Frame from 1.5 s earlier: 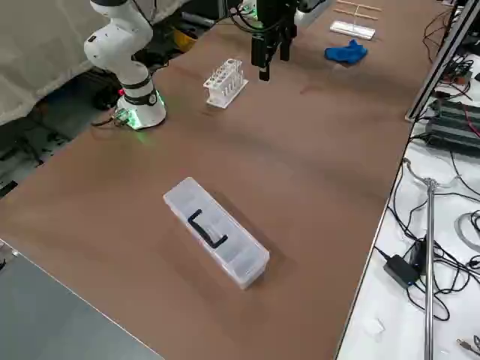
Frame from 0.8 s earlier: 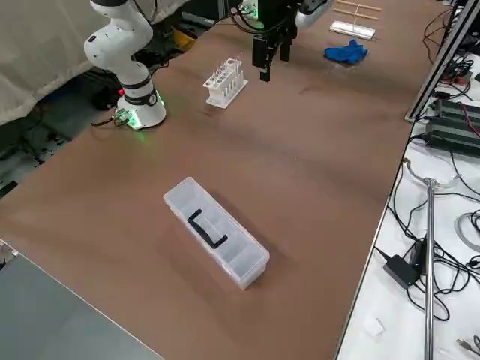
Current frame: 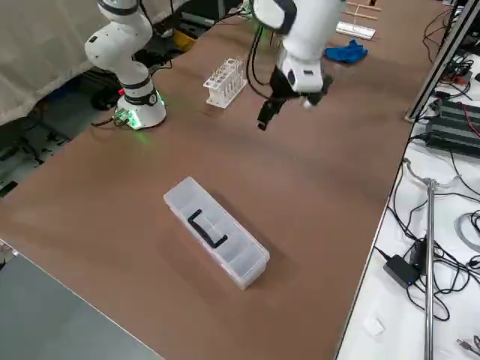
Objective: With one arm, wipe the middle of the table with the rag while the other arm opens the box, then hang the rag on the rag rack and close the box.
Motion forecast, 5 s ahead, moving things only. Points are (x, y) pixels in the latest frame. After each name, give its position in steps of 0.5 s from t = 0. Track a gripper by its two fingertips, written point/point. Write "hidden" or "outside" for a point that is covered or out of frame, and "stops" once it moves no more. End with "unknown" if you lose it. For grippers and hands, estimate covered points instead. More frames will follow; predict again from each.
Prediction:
blue rag: (347, 53) (347, 53) (347, 53) (347, 53) (343, 58) (339, 65) (335, 71) (310, 83) (313, 81) (324, 76) (335, 70)
clear plastic box with black handle: (217, 232) (217, 232) (217, 232) (217, 232) (217, 232) (217, 232) (217, 232) (215, 231) (210, 234) (205, 238) (200, 242)
robot's left gripper: (372, 5)/outside (361, 38)/(368, 31) (361, 41)/(368, 33) (356, 50)/(363, 43) (347, 57)/(352, 52) (345, 66)/(346, 65) (338, 71)/(339, 70) (313, 79)/(314, 79) (311, 93)/(312, 93) (324, 89)/(325, 88) (338, 70)/(339, 69)
robot's right gripper: (262, 128)/(274, 113) (250, 165)/(252, 164) (249, 203)/(249, 203) (237, 210)/(237, 210) (231, 211)/(231, 211) (228, 209)/(228, 209) (225, 208)/(225, 208) (222, 208)/(223, 208) (195, 214)/(195, 214) (170, 228)/(170, 227) (166, 242)/(166, 242)

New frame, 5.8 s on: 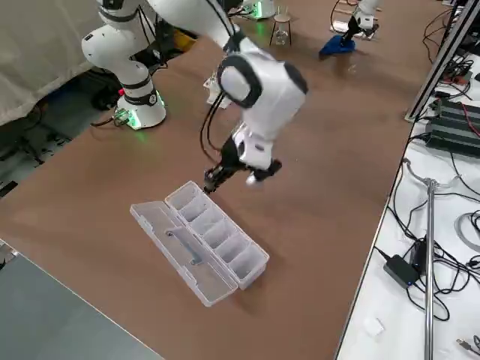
blue rag: (337, 46) (341, 39) (345, 27) (350, 14) (355, 3) (357, 4) (360, 5) stops
robot's left gripper: (341, 46)/(342, 45) (344, 39)/(345, 38) (358, 14)/(360, 13) outside outside (364, 2)/(365, 1) (366, 3)/(368, 2) (367, 3)/outside outside outside outside
robot's right gripper: (208, 190)/(212, 188) (252, 144)/(268, 130) (283, 94)/(301, 73) (285, 93)/(301, 76) (278, 91)/(295, 75) (276, 92)/(293, 76) (258, 109)/(276, 94) (194, 149)/(195, 148) (130, 206)/(130, 206) (126, 236)/(126, 236) (140, 250)/(140, 249)

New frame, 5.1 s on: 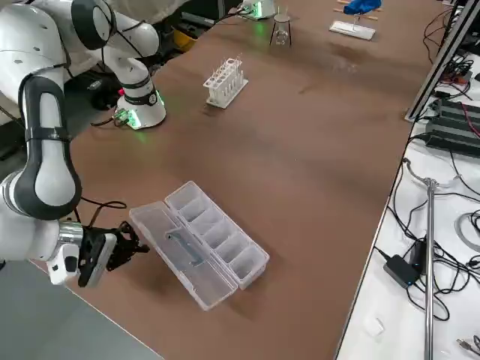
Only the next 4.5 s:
clear plastic box with black handle: (200, 243) (209, 236) (215, 232) stops
robot's right gripper: (146, 250)/(146, 249) (175, 231)/(175, 230) (219, 210)/(220, 209) (226, 221)/(227, 220) (230, 227)/(231, 226) (230, 227)/(231, 227) (241, 218)/(242, 217) (263, 151)/(263, 149) (277, 88)/(285, 74) (266, 85)/(280, 66)

